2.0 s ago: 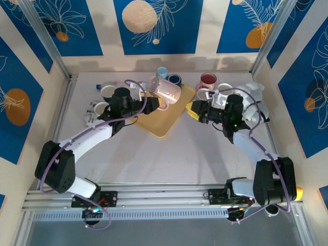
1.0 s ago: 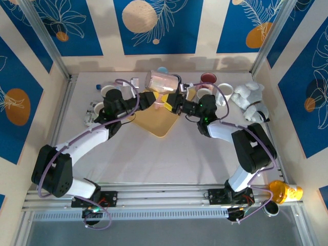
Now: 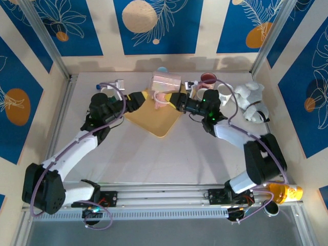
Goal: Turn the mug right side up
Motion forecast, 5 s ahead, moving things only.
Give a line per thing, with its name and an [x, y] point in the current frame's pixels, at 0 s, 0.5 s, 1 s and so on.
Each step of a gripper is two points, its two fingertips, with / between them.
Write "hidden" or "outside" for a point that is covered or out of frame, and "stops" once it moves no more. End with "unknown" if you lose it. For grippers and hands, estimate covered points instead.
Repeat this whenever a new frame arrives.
iridescent pink mug with dark interior: [166, 85] [188, 97] [207, 107] [217, 106] [221, 107] [219, 108] [216, 109] stops
robot's left gripper: [141, 94]/[146, 93] [137, 104]/[143, 105] [137, 108]/[144, 112] [137, 109]/[144, 114] [138, 111]/[144, 115] [138, 112]/[144, 116] [137, 113]/[144, 117] [136, 113]/[143, 116] [140, 114]/[149, 116] [151, 101]/[159, 103] [152, 102]/[161, 104]
robot's right gripper: [165, 97]/[166, 98] [188, 106]/[189, 107] [210, 120]/[213, 121] [222, 122]/[225, 122] [221, 121]/[224, 121] [219, 121]/[222, 121] [217, 119]/[222, 119] [218, 111]/[227, 112] [209, 107]/[217, 109] [199, 107]/[204, 110] [197, 106]/[202, 109]

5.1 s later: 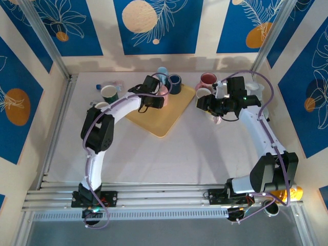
pink mug with lettering: [161, 96] [161, 96] [161, 96] [162, 100] [164, 98] [165, 90] [167, 82] [169, 79] [169, 78] [169, 79] [177, 82]
robot's left gripper: [153, 101]/[161, 103] [155, 102]/[162, 104] [158, 102]/[160, 103] [158, 104]/[160, 105] [160, 102]/[161, 102] [160, 97]/[162, 97] [163, 90]/[164, 90] [166, 87]/[167, 87] [167, 87]/[168, 86] [166, 88]/[167, 87] [151, 91]/[160, 89]
robot's right gripper: [196, 106]/[202, 109] [196, 105]/[202, 108] [197, 104]/[202, 107] [197, 104]/[203, 107] [197, 105]/[202, 108] [194, 105]/[198, 109] [190, 103]/[191, 108] [176, 98]/[176, 103] [171, 92]/[170, 96] [168, 89]/[168, 90] [176, 92]/[175, 93]

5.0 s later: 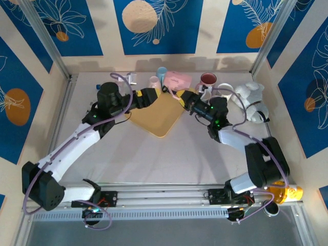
pink mug with lettering: [177, 83] [195, 95] [200, 113] [196, 121] [198, 120] [198, 118] [195, 117] stops
robot's left gripper: [150, 92]/[158, 91] [140, 105]/[151, 109] [139, 110]/[149, 114] [140, 113]/[150, 117] [142, 117]/[150, 121] [141, 121]/[149, 126] [140, 122]/[149, 126] [137, 116]/[148, 120] [147, 96]/[157, 97] [149, 95]/[157, 96] [151, 92]/[157, 94]
robot's right gripper: [178, 93]/[177, 94] [197, 106]/[198, 106] [205, 122]/[207, 122] [202, 128]/[204, 128] [204, 128]/[206, 127] [204, 126]/[206, 125] [200, 123]/[206, 120] [203, 112]/[210, 112] [197, 110]/[203, 112] [195, 108]/[201, 111] [194, 107]/[200, 109]

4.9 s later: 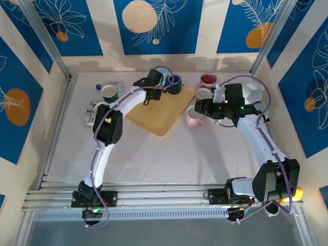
pale pink mug: hidden hidden hidden [155, 94] [153, 98] [152, 100] [156, 98] [161, 94] [167, 92] [173, 93] [173, 93]
robot's left gripper: [150, 93]/[157, 94] [150, 93]/[155, 94] [152, 93]/[154, 94] [152, 102]/[154, 103] [149, 108]/[151, 108] [148, 110]/[150, 110] [154, 108]/[155, 108] [159, 102]/[161, 101] [166, 101]/[167, 100] [171, 100]/[172, 100] [174, 101]/[175, 101]
robot's right gripper: [194, 107]/[200, 110] [194, 107]/[200, 109] [194, 107]/[200, 109] [194, 105]/[200, 108] [190, 112]/[195, 116] [186, 121]/[189, 125] [186, 121]/[189, 126] [185, 117]/[186, 122] [183, 112]/[182, 118] [181, 106]/[180, 113] [177, 105]/[175, 112]

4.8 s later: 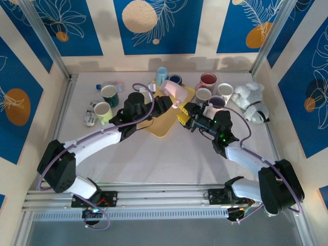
pale pink mug: [174, 92] [172, 93] [173, 91] [179, 93] [187, 105] [188, 123] [187, 133] [187, 135] stops
robot's left gripper: [174, 101]/[174, 100] [173, 102]/[174, 101] [167, 103]/[168, 103] [158, 107]/[165, 106] [150, 114]/[159, 116] [145, 119]/[153, 122] [143, 119]/[152, 123] [144, 120]/[152, 124] [142, 120]/[150, 123] [142, 123]/[150, 125] [139, 119]/[148, 118]
robot's right gripper: [180, 106]/[178, 113] [173, 103]/[171, 108] [169, 106]/[169, 106] [182, 105]/[182, 106] [198, 116]/[198, 116] [199, 130]/[199, 129] [197, 139]/[197, 138] [198, 138]/[198, 137] [197, 139]/[197, 138] [195, 137]/[204, 127] [190, 113]/[200, 112]

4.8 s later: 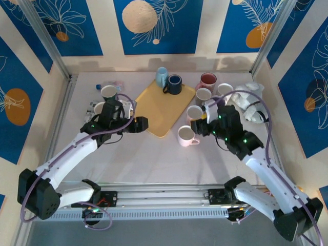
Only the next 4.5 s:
robot's left gripper: [139, 122]/[148, 122] [141, 116]/[151, 116] [159, 91]/[167, 95] [162, 87]/[168, 93] [166, 82]/[171, 90] [167, 81]/[171, 89] [166, 82]/[170, 89] [165, 83]/[168, 87] [167, 89]/[169, 92] [169, 89]/[170, 91]
robot's right gripper: [192, 121]/[201, 117] [192, 113]/[201, 115] [193, 105]/[200, 109] [201, 102]/[207, 107] [205, 103]/[211, 108] [206, 101]/[211, 107] [208, 100]/[212, 106] [209, 99]/[213, 105] [211, 96]/[215, 102] [213, 96]/[217, 101]

